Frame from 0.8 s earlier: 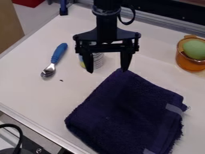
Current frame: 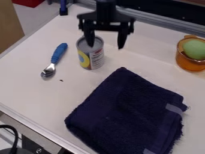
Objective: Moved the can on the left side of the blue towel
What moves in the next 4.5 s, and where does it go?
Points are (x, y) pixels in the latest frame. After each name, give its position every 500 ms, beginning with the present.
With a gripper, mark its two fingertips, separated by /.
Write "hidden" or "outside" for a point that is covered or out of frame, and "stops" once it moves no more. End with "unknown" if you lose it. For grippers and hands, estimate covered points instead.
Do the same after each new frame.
small labeled tin can: (91, 52) (91, 52) (91, 52) (91, 52) (88, 55) (84, 60) (77, 70) (68, 79) (57, 87) (51, 92)
black robot gripper: (91, 47)/(120, 49) (94, 28)/(119, 32) (87, 30)/(110, 34) (80, 31)/(101, 35) (80, 40)/(101, 45) (80, 50)/(101, 56) (74, 59)/(94, 67) (67, 68)/(86, 77) (59, 75)/(75, 86) (53, 77)/(69, 90)

